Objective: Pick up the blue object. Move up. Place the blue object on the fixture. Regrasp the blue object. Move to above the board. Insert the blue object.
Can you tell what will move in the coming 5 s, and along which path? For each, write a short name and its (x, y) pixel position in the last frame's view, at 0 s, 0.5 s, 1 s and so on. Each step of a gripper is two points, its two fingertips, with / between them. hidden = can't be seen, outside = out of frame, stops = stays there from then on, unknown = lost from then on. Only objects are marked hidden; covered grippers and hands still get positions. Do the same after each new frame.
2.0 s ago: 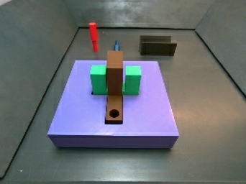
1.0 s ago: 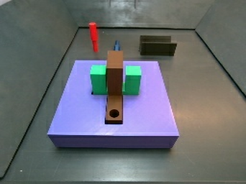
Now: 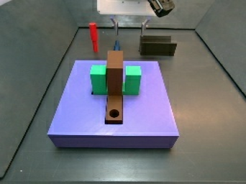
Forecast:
gripper: (141, 35)/(118, 34) (140, 37)/(117, 36) (138, 42)/(115, 41) (134, 45)/(111, 44) (132, 50)/(109, 49) (133, 52)/(110, 50) (136, 52)/(112, 51) (136, 53)/(113, 52) (136, 53)/(113, 52) (136, 54)/(113, 53) (135, 55)/(112, 54)

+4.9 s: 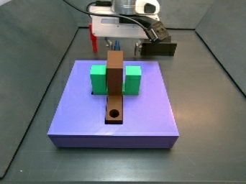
blue hexagonal peg: (117, 48) (117, 48) (120, 49) (120, 48) (121, 47) (122, 43) (123, 35) (133, 31) (146, 26) (153, 28) (160, 31)
gripper: (135, 55)/(112, 54) (134, 55)/(112, 54) (128, 55)/(118, 54) (129, 52)/(119, 52) (129, 52)/(118, 52) (129, 52)/(119, 52) (130, 39)/(119, 39) (141, 33)/(130, 34) (156, 18)/(144, 19) (166, 16)/(153, 17) (171, 22)/(159, 23)

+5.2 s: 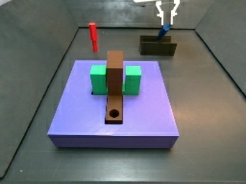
blue hexagonal peg: (163, 32) (162, 35) (161, 38) (161, 40) stops
gripper: (173, 24)/(160, 25) (172, 29)/(159, 30) (169, 32)/(157, 33) (169, 35)/(157, 35) (179, 31)/(152, 31) (180, 23)/(152, 23) (179, 21)/(153, 22) (187, 16)/(160, 19) (183, 23)/(156, 26) (180, 31)/(154, 33) (179, 34)/(155, 36)

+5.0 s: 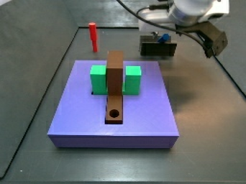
blue hexagonal peg: (163, 40) (163, 40) (163, 40) (163, 40) (164, 40) (163, 40) (171, 13) hidden hidden hidden hidden
gripper: (179, 34)/(155, 36) (179, 39)/(155, 40) (179, 39)/(155, 40) (173, 39)/(162, 39) (171, 38)/(161, 39) (170, 38)/(159, 39) (177, 12)/(164, 12) outside outside outside outside

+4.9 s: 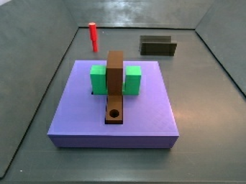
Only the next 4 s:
blue hexagonal peg: hidden hidden (115, 1) (121, 55) (120, 75) (117, 86) (115, 91) (116, 96) (115, 103)
gripper: outside outside outside (136, 38)/(106, 36) (134, 64)/(107, 63) (130, 77)/(105, 76) (127, 82)/(103, 81) (128, 89)/(105, 88) (126, 103)/(105, 102)

